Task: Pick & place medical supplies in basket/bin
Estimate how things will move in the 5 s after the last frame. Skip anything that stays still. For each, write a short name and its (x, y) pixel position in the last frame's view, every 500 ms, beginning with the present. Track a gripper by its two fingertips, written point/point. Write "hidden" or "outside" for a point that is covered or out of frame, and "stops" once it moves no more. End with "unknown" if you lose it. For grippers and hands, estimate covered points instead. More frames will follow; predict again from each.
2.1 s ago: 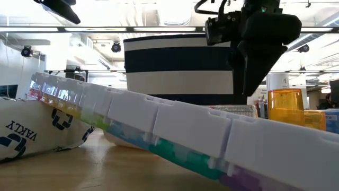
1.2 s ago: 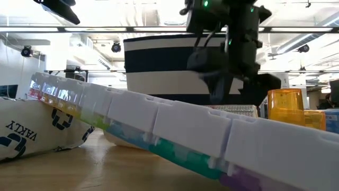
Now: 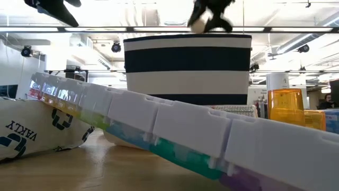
robot's left gripper: (78, 24)/(82, 9) (75, 28)/(90, 9) (79, 27)/(95, 6) (88, 18)/outside (122, 55)/(117, 50) (124, 102)/(99, 106) (119, 127)/(99, 132) (118, 39)/(110, 35) (153, 13)/(159, 14) outside (127, 24)/(129, 20)
robot's right gripper: (187, 31)/(194, 38) (185, 56)/(191, 60) (187, 40)/(195, 46) (189, 30)/(193, 37) (220, 12)/(219, 21) (228, 3)/(228, 14) (227, 5)/(227, 16) outside/(217, 8) outside/(218, 4) outside (217, 7)/(214, 18)

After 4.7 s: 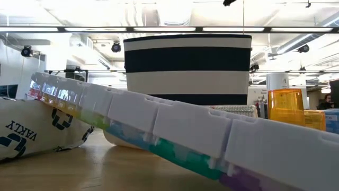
robot's left gripper: outside (145, 50)/(146, 46) (155, 94)/(159, 94) (153, 124)/(158, 129) (133, 88)/(135, 88) outside (157, 8)/(167, 3) outside (106, 11)/(110, 5) (98, 7)/outside (98, 7)/outside
robot's right gripper: outside/(223, 6) (216, 9)/(213, 19) (220, 1)/(218, 13) (220, 1)/(218, 13) (216, 0)/(213, 9) outside/(210, 6) outside/(224, 5) (246, 3)/(240, 22) (325, 46)/(311, 68) (308, 92)/(306, 106) (300, 126)/(296, 124)

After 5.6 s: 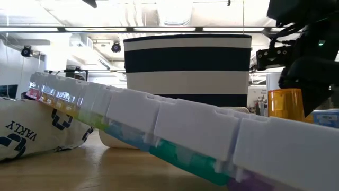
small amber pill bottle: (304, 121) (276, 109) (254, 100) hidden hidden hidden hidden hidden hidden hidden hidden
amber pill bottle: (286, 111) (286, 111) (286, 111) (286, 111) (286, 111) (286, 111) (286, 111) (286, 111) (286, 111) (285, 111) (260, 84)
robot's left gripper: (97, 7)/outside (97, 6)/outside (97, 6)/outside (96, 7)/outside (91, 7)/outside (82, 11)/outside (90, 9)/outside (84, 3)/outside stops
robot's right gripper: (286, 128)/(283, 123) (275, 124)/(276, 121) (243, 79)/(247, 82) outside (183, 33)/(188, 37) (187, 19)/(193, 27) outside/(248, 21) (299, 50)/(272, 67) (296, 93)/(270, 95) (294, 113)/(275, 113) (277, 109)/(267, 110)

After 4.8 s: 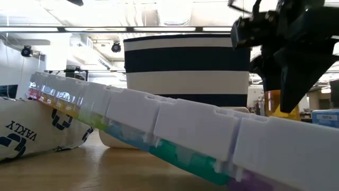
amber pill bottle: (282, 111) (228, 43) (196, 19) hidden hidden hidden hidden hidden hidden hidden hidden
robot's left gripper: (83, 4)/outside (83, 5)/outside (84, 5)/outside (78, 19)/outside (77, 24)/(87, 7) (71, 26)/(77, 11) (67, 22)/(73, 4) (67, 24)/(78, 5) (68, 23)/(79, 4) (70, 22)/(82, 3) (70, 22)/(82, 3)
robot's right gripper: (284, 113)/(271, 113) (236, 38)/(233, 44) (190, 18)/(195, 22) (178, 20)/(183, 27) (218, 14)/(206, 28) (248, 75)/(223, 84) (243, 107)/(222, 107) (237, 130)/(215, 124) (229, 129)/(214, 126) (190, 84)/(186, 86) (152, 17)/(153, 17)

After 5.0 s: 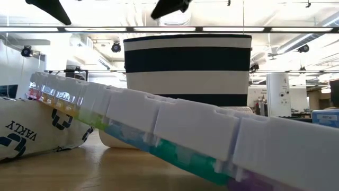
navy and white striped basket: (188, 81) (191, 82) (192, 76) (190, 81) (188, 82) (187, 82) (184, 77) (182, 72) (179, 67) (180, 71) (180, 76)
robot's right gripper: (152, 17)/(153, 17) (196, 64)/(192, 66) (187, 49)/(182, 51) (184, 54)/(184, 54) (193, 74)/(194, 73) (186, 60)/(186, 60) (185, 51)/(185, 51) (183, 38)/(183, 38) (181, 28)/(181, 28) (187, 44)/(187, 44) (181, 47)/(181, 49)

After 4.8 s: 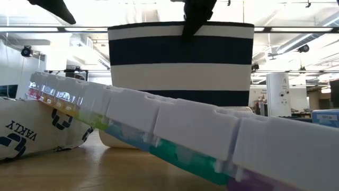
robot's left gripper: (75, 22)/(87, 1) (76, 20)/outside (77, 20)/outside (82, 16)/outside (78, 13)/outside (78, 13)/outside (80, 13)/outside (79, 13)/outside (79, 12)/outside (83, 9)/outside (82, 13)/outside
robot's right gripper: (182, 44)/(182, 45) (179, 37)/(179, 40) outside/(189, 5) outside/(244, 18) (241, 95)/(231, 95) (221, 116)/(215, 115) (221, 123)/(218, 123) (192, 24)/(192, 31) (183, 26)/(186, 28) (187, 42)/(193, 42) (216, 2)/(203, 15)

